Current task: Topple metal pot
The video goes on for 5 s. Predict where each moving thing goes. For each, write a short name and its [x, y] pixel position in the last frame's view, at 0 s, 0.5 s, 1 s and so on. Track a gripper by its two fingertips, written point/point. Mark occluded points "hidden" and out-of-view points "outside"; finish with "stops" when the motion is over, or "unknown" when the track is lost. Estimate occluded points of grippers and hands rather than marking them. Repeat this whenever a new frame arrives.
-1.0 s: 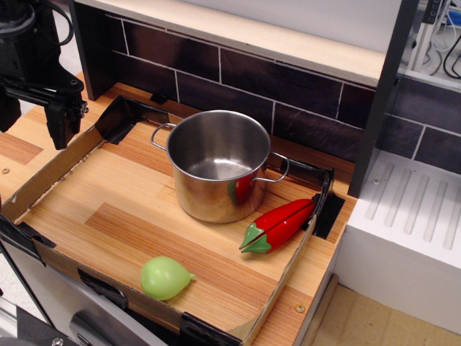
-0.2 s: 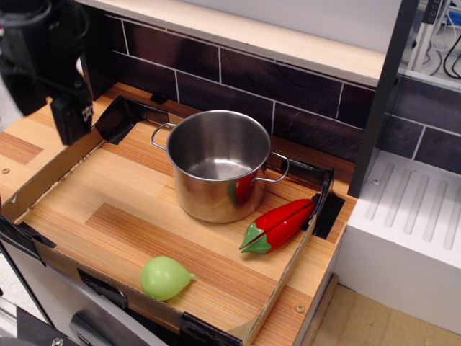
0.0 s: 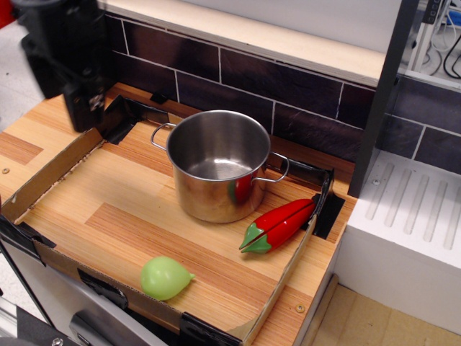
metal pot: [219, 166] [219, 166] [219, 166] [219, 166] [219, 166] [197, 160] [155, 135] [160, 139] [165, 146] stops
black robot gripper: [52, 97]/[86, 130] [117, 85]/[149, 122] [175, 92]/[206, 128] [186, 109]/[213, 139] [192, 119]/[207, 136] [175, 117]/[183, 127] [134, 94]/[140, 103] [140, 103]/[143, 117] [148, 121]/[151, 137] [137, 113]/[151, 145] [115, 99]/[147, 151]

